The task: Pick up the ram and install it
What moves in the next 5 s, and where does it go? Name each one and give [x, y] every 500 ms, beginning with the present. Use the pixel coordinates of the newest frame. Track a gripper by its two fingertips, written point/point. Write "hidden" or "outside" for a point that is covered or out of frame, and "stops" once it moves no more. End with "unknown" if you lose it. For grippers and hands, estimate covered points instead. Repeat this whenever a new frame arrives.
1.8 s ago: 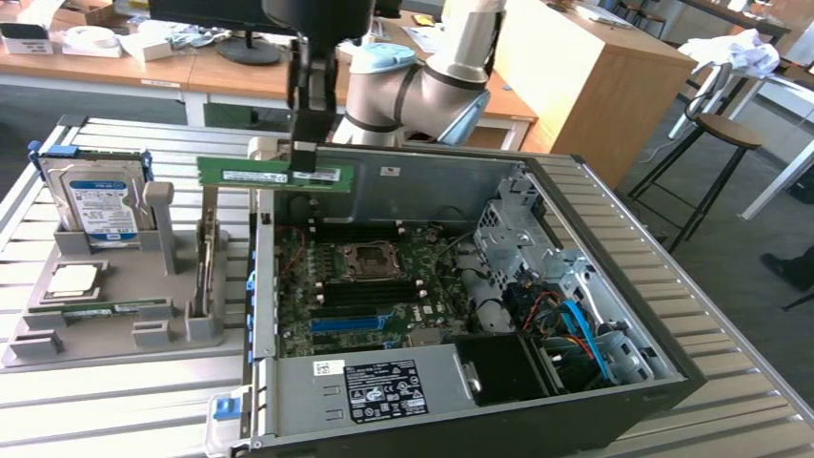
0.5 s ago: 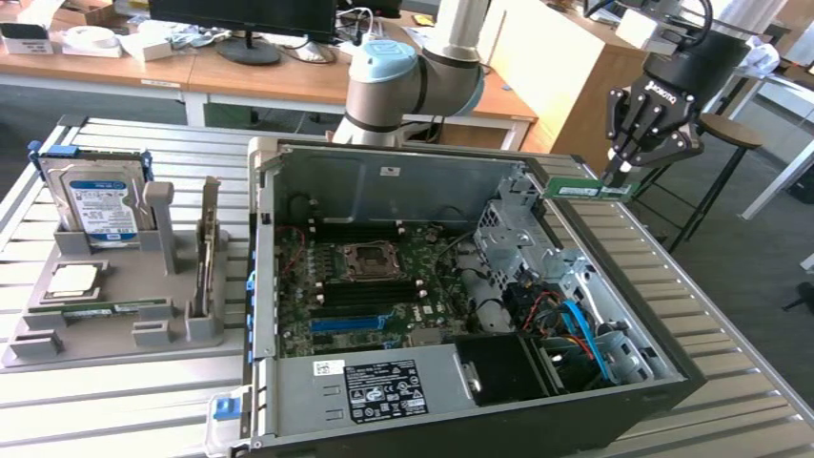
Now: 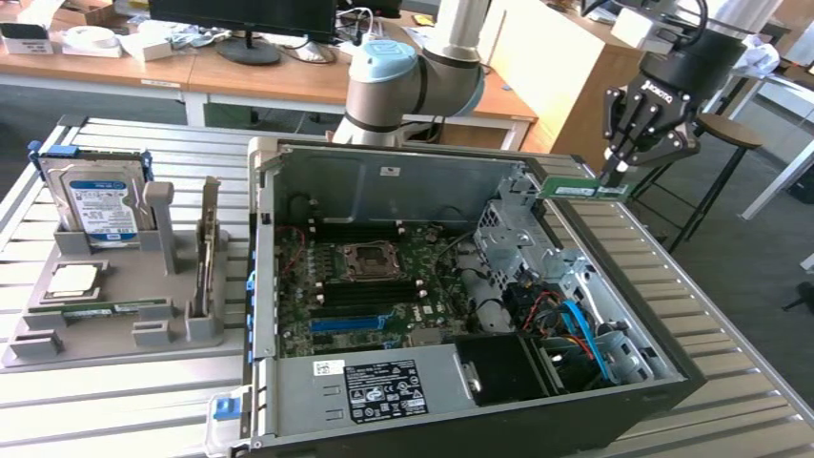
green RAM stick: [588, 190] [577, 189] [565, 188] [552, 188] [538, 187] [524, 187] [509, 187] [493, 186] [476, 186] [462, 186] [447, 185]
gripper: [605, 183]/[606, 184] [597, 182]/[598, 183] [586, 182]/[586, 183] [572, 181]/[573, 182] [558, 181]/[559, 182] [544, 180]/[545, 181] [531, 180]/[531, 181] [515, 180]/[516, 180] [498, 179]/[499, 180] [482, 178]/[482, 179] [466, 178]/[467, 179]

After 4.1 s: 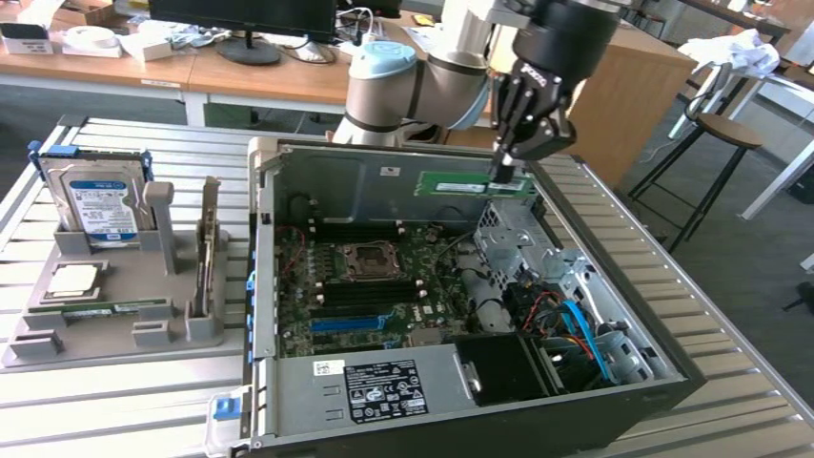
green RAM stick: [473, 186] [459, 185] [444, 185] [430, 185] [415, 185] [410, 184] [409, 183] [407, 179] [405, 175] [404, 172] [403, 168]
gripper: [495, 179]/[496, 180] [479, 178]/[479, 179] [464, 178]/[464, 179] [450, 178]/[451, 179] [438, 178]/[439, 178] [435, 177]/[435, 178] [434, 176]/[434, 177] [432, 173]/[432, 174] [430, 169]/[430, 170] [428, 166]/[428, 166] [425, 162]/[426, 163]

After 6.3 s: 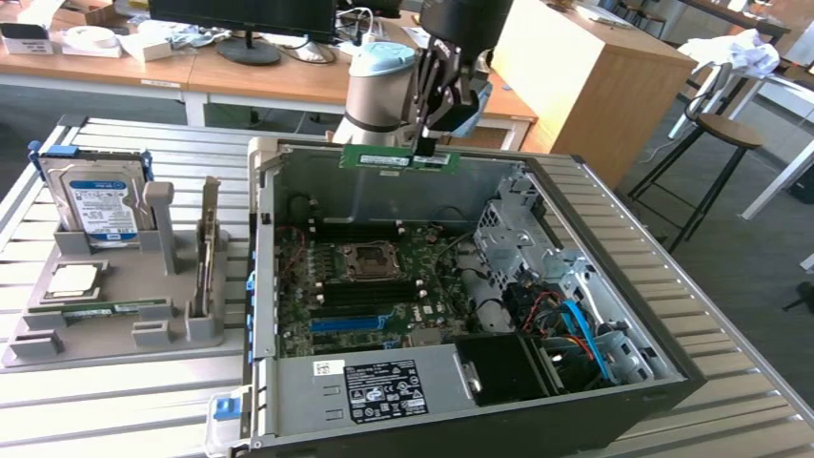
green RAM stick: [399, 159] [399, 159] [399, 160] [397, 164] [395, 170] [394, 176] [393, 180] [392, 184] [391, 189] stops
gripper: [419, 152]/[420, 153] [419, 152]/[419, 153] [419, 154]/[419, 154] [417, 159]/[417, 160] [415, 166]/[416, 166] [414, 171]/[414, 172] [412, 177]/[412, 177] [411, 181]/[411, 181] stops

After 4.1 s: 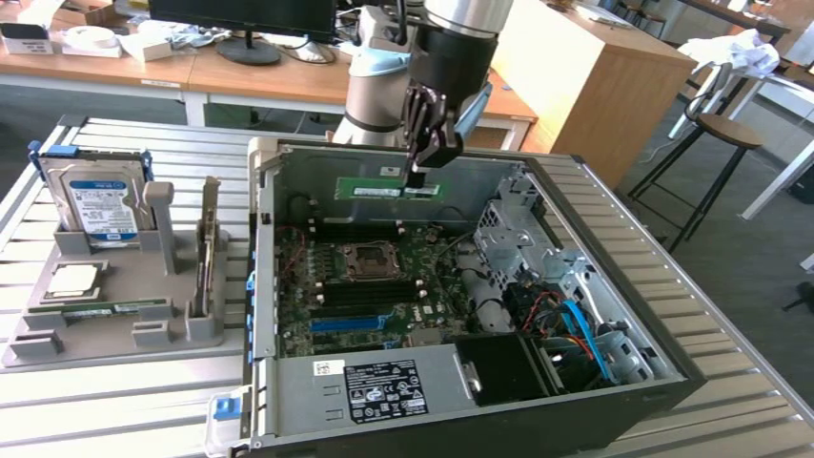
green RAM stick: [390, 190] [390, 191] [390, 193] [389, 194] [389, 196] [389, 198] [388, 202] [387, 206] [387, 210] stops
gripper: [410, 184]/[410, 185] [410, 185]/[410, 186] [410, 185]/[410, 186] [409, 187]/[410, 187] [409, 190]/[409, 191] [408, 193]/[408, 194] [407, 197]/[407, 198] [406, 200]/[406, 201] [404, 205]/[405, 206] stops

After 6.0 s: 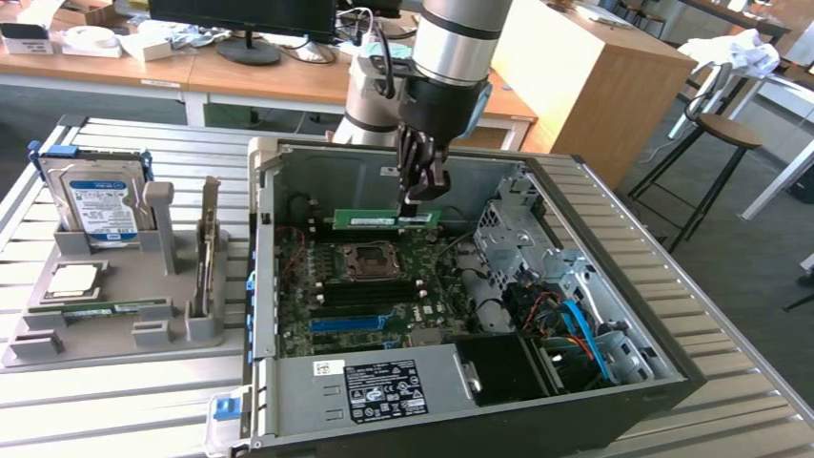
green RAM stick: [387, 220] [387, 223] [387, 225] [386, 228] [386, 231] [385, 233] [385, 235] [384, 237] [384, 240] stops
gripper: [404, 213]/[404, 214] [404, 215]/[404, 216] [404, 219]/[404, 220] [403, 222]/[403, 223] [402, 225]/[402, 225] [402, 227]/[402, 227] [401, 228]/[401, 229] [400, 231]/[401, 232] [400, 234]/[400, 235] stops

